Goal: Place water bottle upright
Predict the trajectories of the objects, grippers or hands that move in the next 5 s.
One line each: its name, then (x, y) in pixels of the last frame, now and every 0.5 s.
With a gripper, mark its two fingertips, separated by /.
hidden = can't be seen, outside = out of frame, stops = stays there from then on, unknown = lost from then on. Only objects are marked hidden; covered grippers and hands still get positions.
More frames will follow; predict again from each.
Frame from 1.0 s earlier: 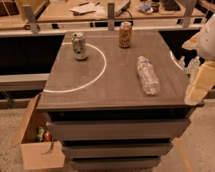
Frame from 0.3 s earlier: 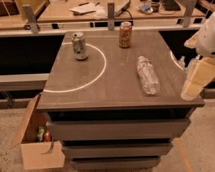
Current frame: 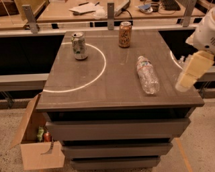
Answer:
clear plastic water bottle: (148, 76) (148, 76) (148, 76) (148, 76) (148, 76) (148, 76) (148, 76) (149, 74) (148, 70) (142, 60) (134, 46)
robot gripper with yellow fingers: (180, 88)/(187, 42) (161, 73)/(187, 45) (147, 67)/(182, 52) (137, 64)/(175, 57) (130, 63)/(169, 59) (126, 64)/(165, 61) (127, 67)/(160, 64) (133, 69)/(154, 65) (136, 65)/(149, 60) (130, 54)/(141, 50) (124, 39)/(132, 34)

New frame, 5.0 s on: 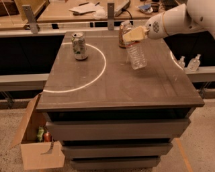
clear plastic water bottle: (134, 46) (130, 41) (128, 42) (128, 44) (127, 45) (127, 47) (126, 49) (127, 51) (128, 53) stops
robot gripper with yellow fingers: (124, 39)/(132, 34) (121, 34)/(129, 28) (121, 35)/(129, 29) (121, 37)/(129, 30) (122, 39)/(129, 32) (122, 42)/(128, 34) (121, 44)/(128, 36) (121, 47)/(128, 38) (120, 52)/(130, 40) (124, 60)/(141, 39) (131, 66)/(152, 43)

